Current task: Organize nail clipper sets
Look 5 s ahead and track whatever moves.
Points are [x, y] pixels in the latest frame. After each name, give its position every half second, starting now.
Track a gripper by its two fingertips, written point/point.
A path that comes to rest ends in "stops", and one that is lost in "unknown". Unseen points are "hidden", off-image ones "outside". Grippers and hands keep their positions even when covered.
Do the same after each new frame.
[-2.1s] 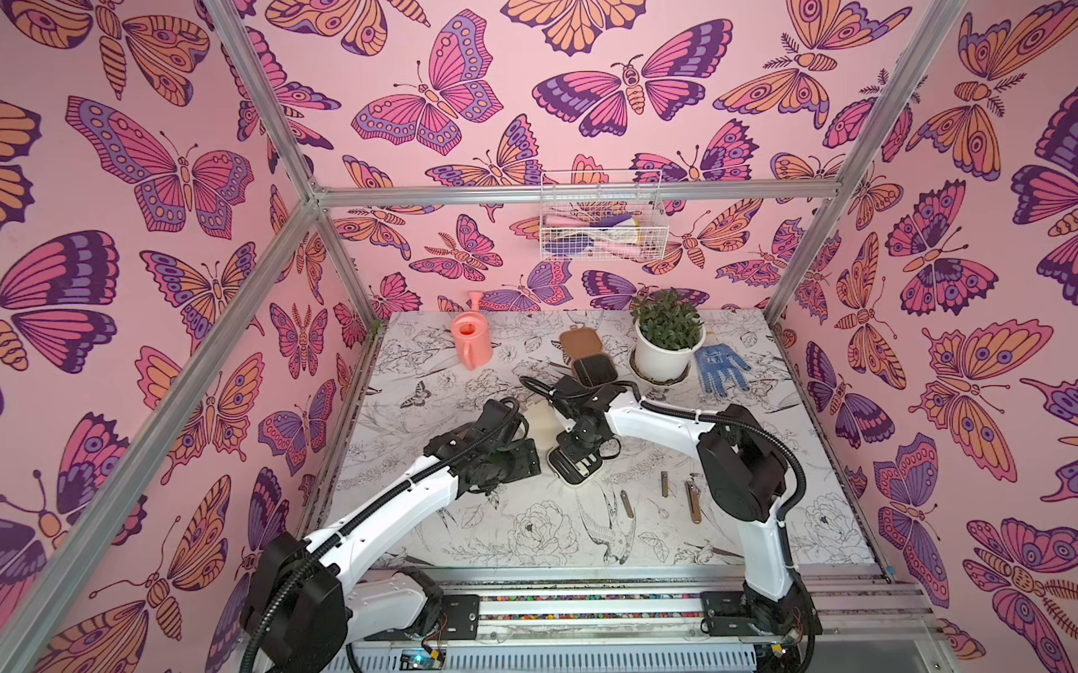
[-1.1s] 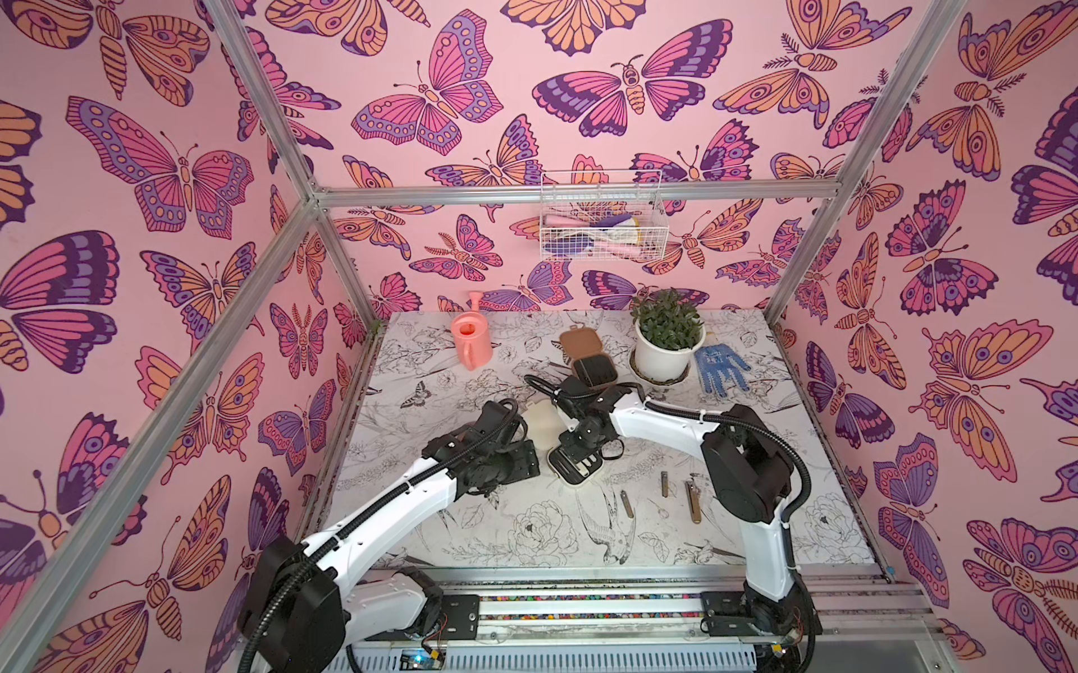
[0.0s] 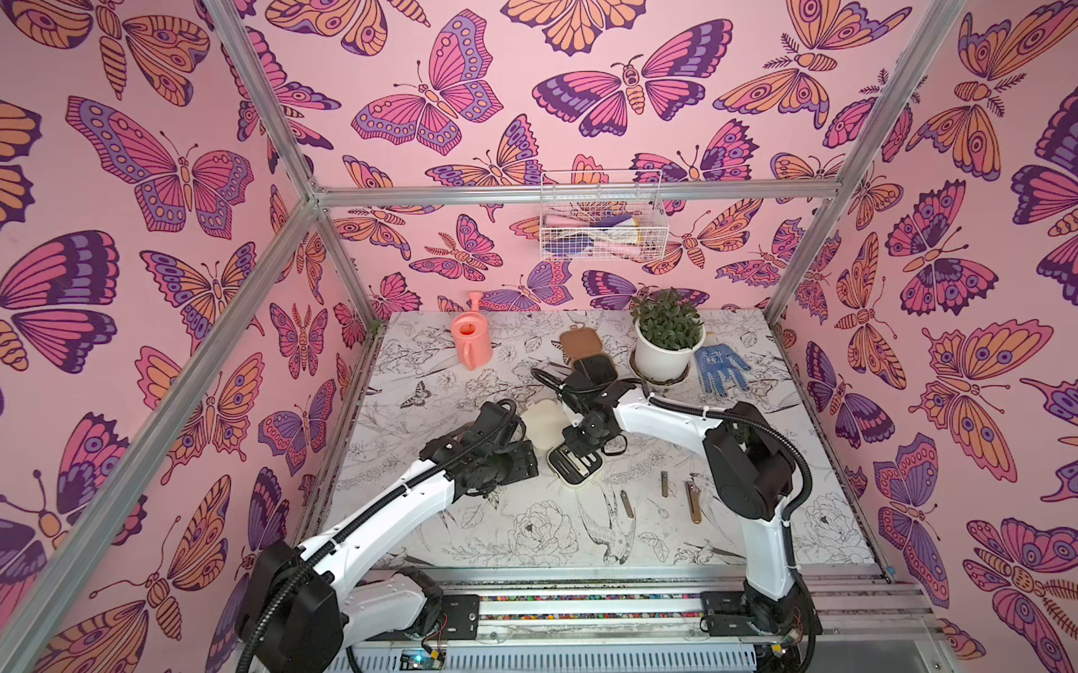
robot's left gripper: [502, 472]/[536, 462] [498, 440]/[532, 429] [519, 407]/[548, 397] [537, 404]/[563, 395] [547, 412]/[569, 401] [546, 400]/[568, 391] [560, 415]/[581, 409] [566, 421]/[588, 415] [572, 432]/[594, 426] [565, 442]/[588, 436] [557, 438]/[583, 434]
robot's right gripper: [576, 447]/[581, 445] [586, 431]/[595, 427] [597, 470]/[614, 473] [590, 465]/[610, 477] [585, 460]/[602, 475] [581, 452]/[598, 468] [577, 439]/[596, 455] [572, 445]/[595, 458] [591, 451]/[615, 460] [593, 462]/[605, 470] [589, 451]/[596, 458]

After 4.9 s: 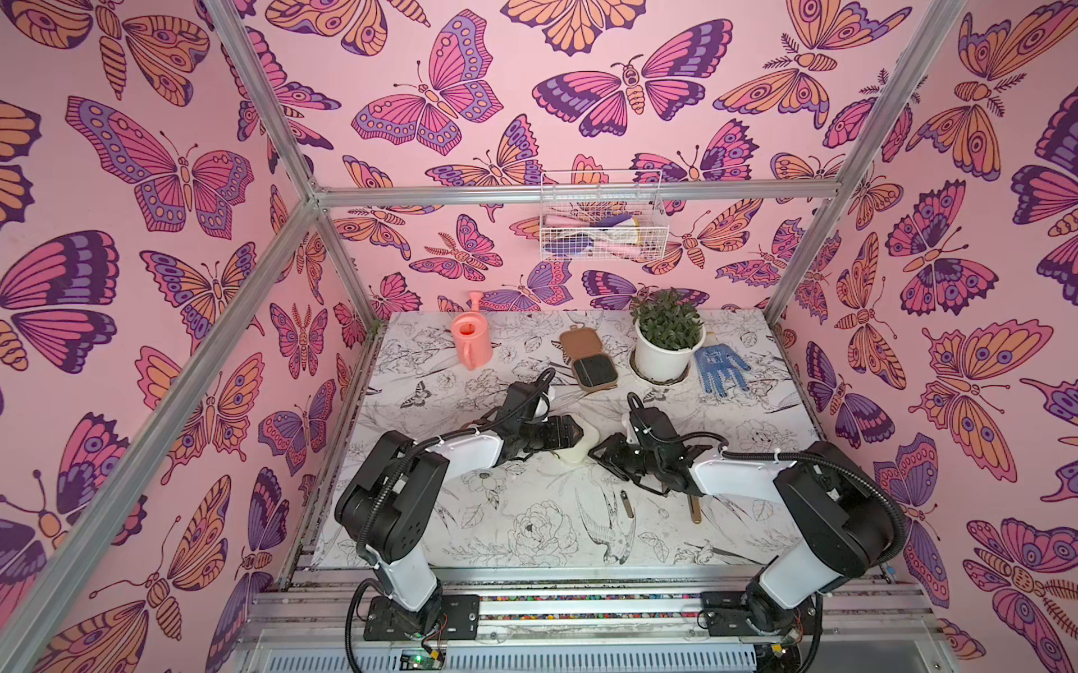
cream manicure case: [573, 441] [573, 441] [573, 441] [573, 441] [573, 441] [573, 441] [573, 441] [546, 426] hidden hidden hidden
robot's left gripper: [558, 438]/[583, 434] [557, 438]/[582, 434] [554, 437]/[581, 433] [544, 438]/[572, 439] [549, 435]/[576, 438] [552, 433]/[576, 437] [552, 433]/[576, 437] [524, 412]/[560, 417] [497, 397]/[537, 399] [499, 411]/[537, 410] [501, 413]/[538, 410]
robot's right gripper: [589, 453]/[598, 460] [583, 445]/[590, 451] [584, 449]/[590, 455] [584, 449]/[590, 454] [584, 450]/[590, 455] [584, 449]/[590, 454] [584, 450]/[589, 455] [563, 431]/[568, 436] [525, 424]/[533, 430] [574, 353]/[584, 351] [581, 378]/[589, 375]

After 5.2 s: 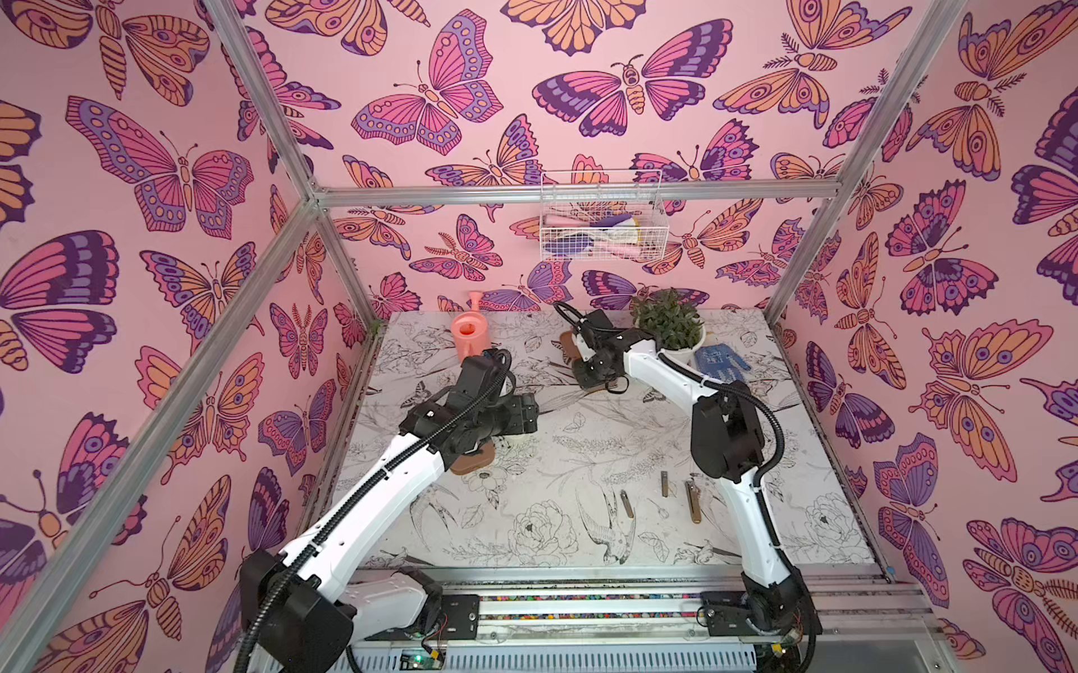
brown case with black insert: [588, 358] [588, 358] [588, 358] [584, 370] [576, 407] [573, 421] [571, 435] [569, 446] stops
robot's left gripper: [501, 413]/[538, 410] [502, 413]/[538, 410] [502, 414]/[539, 411] [502, 414]/[539, 411] [501, 413]/[538, 410] [496, 423]/[534, 420] [496, 423]/[534, 420] [499, 429]/[537, 425] [501, 435]/[537, 430] [500, 440]/[536, 435] [504, 460]/[537, 453]
robot's right gripper: [579, 378]/[587, 376] [575, 385]/[583, 383] [575, 382]/[578, 381] [575, 393]/[575, 393] [575, 446]/[575, 446] [565, 484]/[565, 484] [566, 479]/[574, 473] [656, 473]/[684, 470] [681, 498]/[706, 503] [679, 501]/[698, 505] [685, 503]/[695, 505]

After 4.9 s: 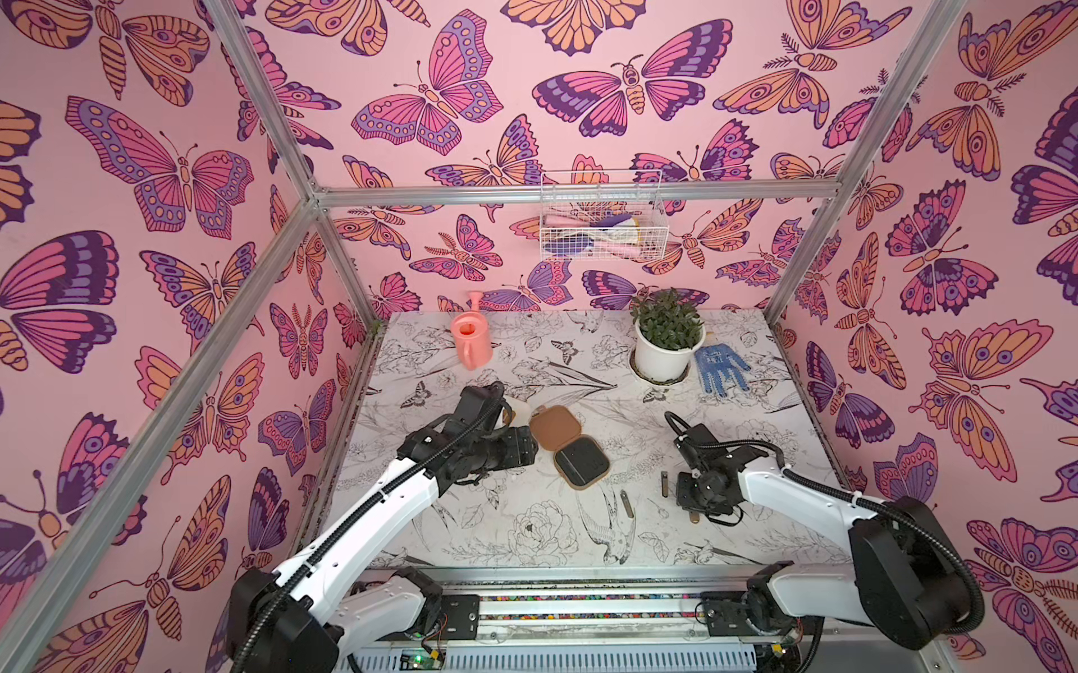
large bronze nail clipper: [692, 501] [692, 506] [635, 466] [576, 468] [575, 467] [573, 466] [573, 466] [573, 466] [573, 466] [567, 460] [559, 453]
robot's right gripper: [684, 502]/[695, 505] [688, 507]/[695, 508] [629, 460]/[635, 458] [584, 461]/[589, 458] [579, 465]/[584, 462] [578, 467]/[583, 463] [574, 465]/[579, 462] [574, 465]/[579, 462] [574, 465]/[579, 463] [572, 463]/[577, 460] [562, 451]/[568, 449]

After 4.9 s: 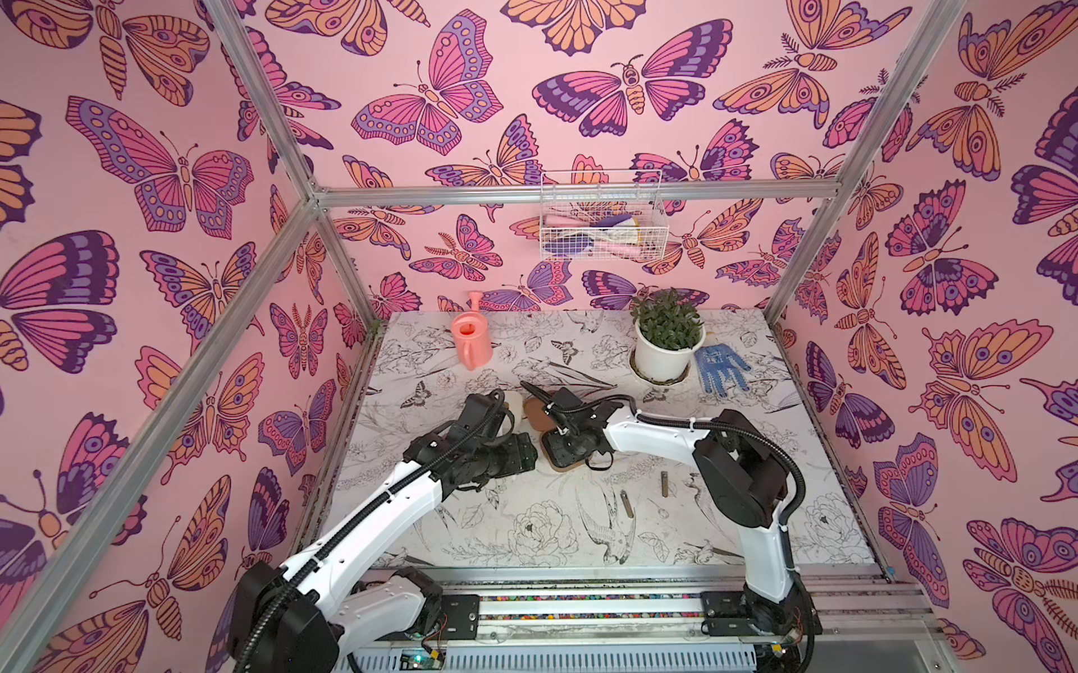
robot's right gripper: [562, 452]/[568, 449] [563, 451]/[574, 446] [575, 462]/[589, 455] [589, 467]/[589, 466] [588, 471]/[588, 471] [583, 471]/[583, 471] [584, 470]/[585, 470] [600, 454]/[610, 449] [625, 501]/[643, 495] [618, 505]/[631, 501] [620, 506]/[627, 504]

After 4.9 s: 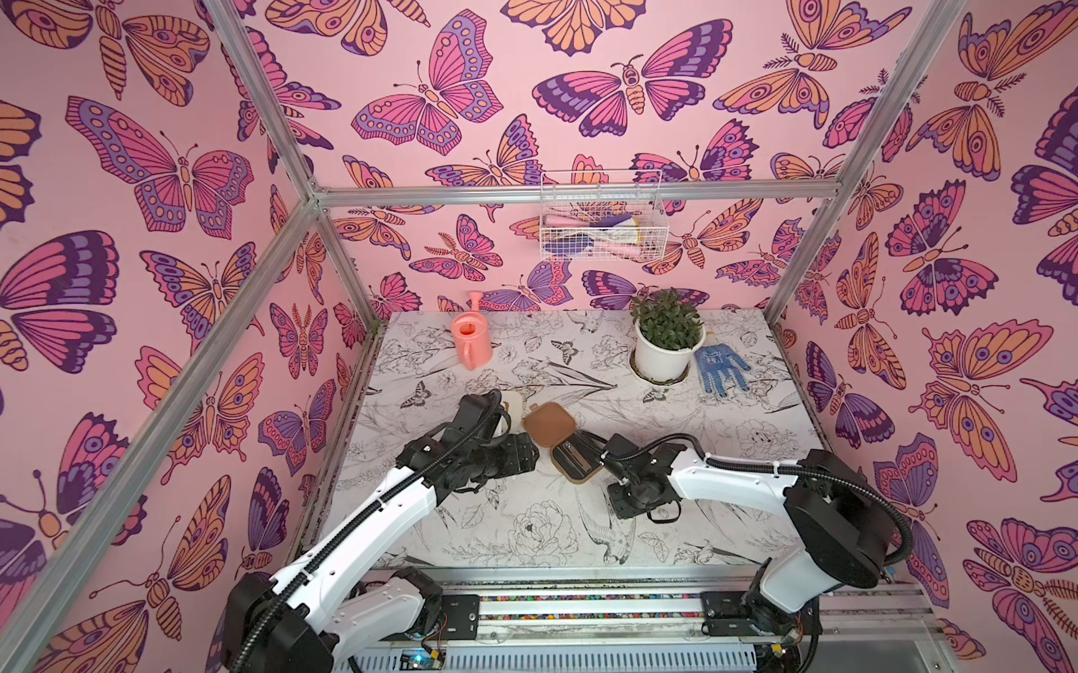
slim metal nail clipper: hidden hidden [596, 468] [591, 464] [585, 459] [583, 458] stops
robot's right gripper: [620, 507]/[628, 504] [624, 507]/[627, 506] [593, 460]/[596, 458] [582, 453]/[585, 451] stops

